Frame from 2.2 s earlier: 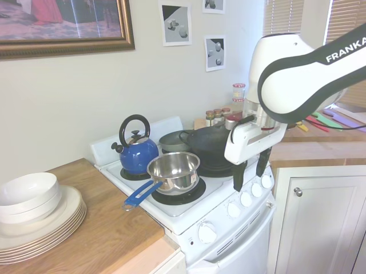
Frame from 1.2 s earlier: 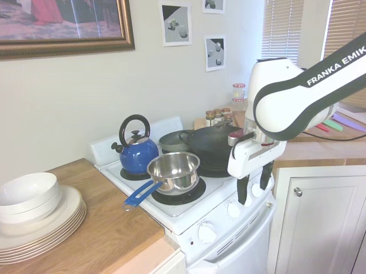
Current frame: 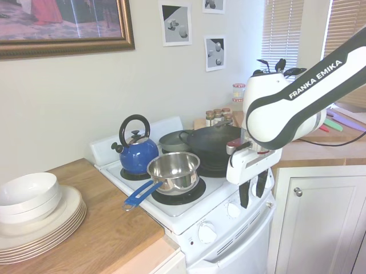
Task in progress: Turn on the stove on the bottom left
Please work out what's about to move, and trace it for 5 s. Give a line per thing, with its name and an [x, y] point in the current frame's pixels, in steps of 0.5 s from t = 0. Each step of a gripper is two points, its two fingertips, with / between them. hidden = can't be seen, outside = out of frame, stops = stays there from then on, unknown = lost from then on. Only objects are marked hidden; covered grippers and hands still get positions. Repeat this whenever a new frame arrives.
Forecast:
gripper: [259, 193]/[245, 202] [254, 198]/[248, 202] [251, 200]/[250, 200] [246, 200]/[246, 200] [243, 201]/[243, 201] [240, 201]/[240, 201] [236, 198]/[236, 198] [235, 199]/[235, 199] [234, 200]/[234, 200] [233, 203]/[233, 203] [232, 207]/[232, 207]

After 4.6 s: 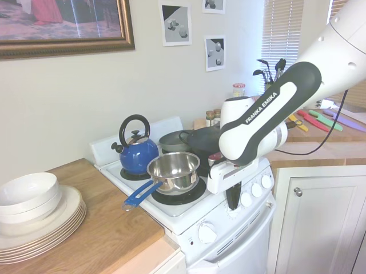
gripper: [233, 203]/[233, 203] [232, 209]/[232, 209] [234, 213]/[234, 213] [234, 216]/[234, 216] [235, 218]/[235, 218] [234, 221]/[234, 221] [230, 218]/[230, 218] [240, 219]/[240, 219] [245, 213]/[245, 213] [247, 209]/[246, 210] [255, 205]/[245, 211]

